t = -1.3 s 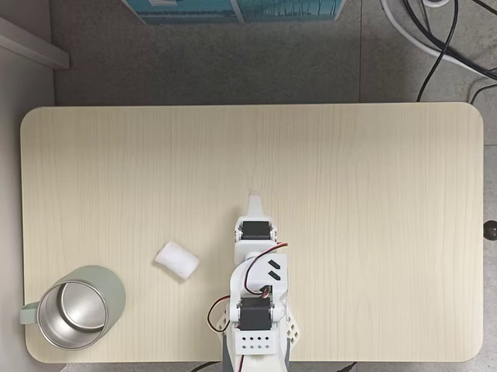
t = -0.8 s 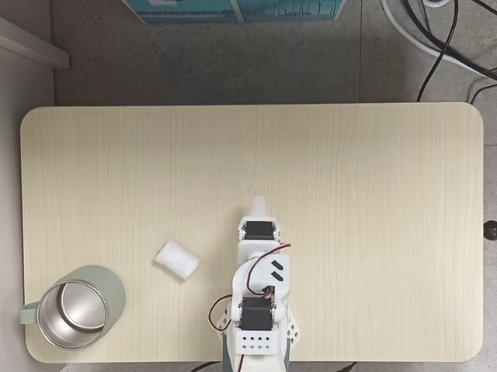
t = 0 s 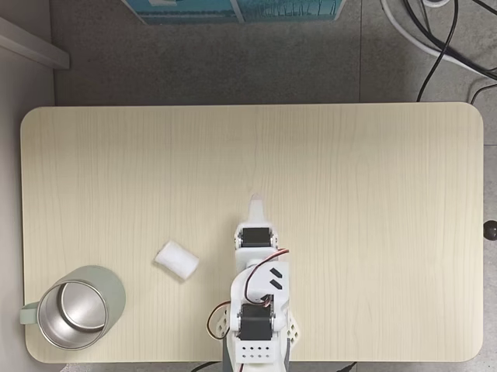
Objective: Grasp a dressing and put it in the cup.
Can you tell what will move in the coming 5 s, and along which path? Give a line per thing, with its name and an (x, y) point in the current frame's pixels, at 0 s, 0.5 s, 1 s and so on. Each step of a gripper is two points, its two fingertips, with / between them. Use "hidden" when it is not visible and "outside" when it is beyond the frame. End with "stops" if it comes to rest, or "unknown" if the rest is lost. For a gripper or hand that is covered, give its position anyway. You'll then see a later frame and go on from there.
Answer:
white gauze dressing roll: (177, 260) (177, 260) (177, 260) hidden hidden hidden (177, 260) hidden hidden (149, 273) (90, 298)
white robot gripper: (257, 195)/(257, 193) (252, 199)/(256, 198) (204, 230)/(239, 232) (170, 258)/(206, 241) (159, 270)/(191, 247) (163, 270)/(189, 251) (167, 270)/(187, 253) (167, 267)/(185, 253) (169, 263)/(185, 251) (141, 279)/(159, 268) (83, 306)/(99, 295)

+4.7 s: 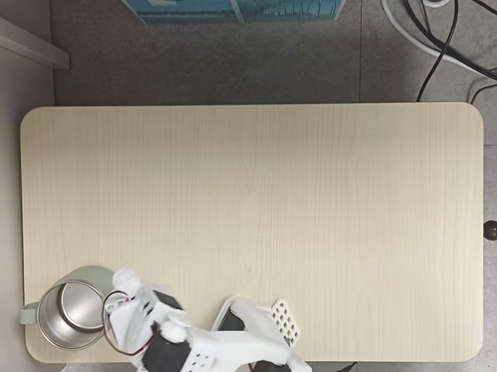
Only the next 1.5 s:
white gauze dressing roll: (129, 284) (64, 308) (74, 306) (82, 305)
white robot gripper: (122, 291)/(139, 280) (57, 316)/(72, 305) (39, 330)/(74, 312) (25, 341)/(75, 318)

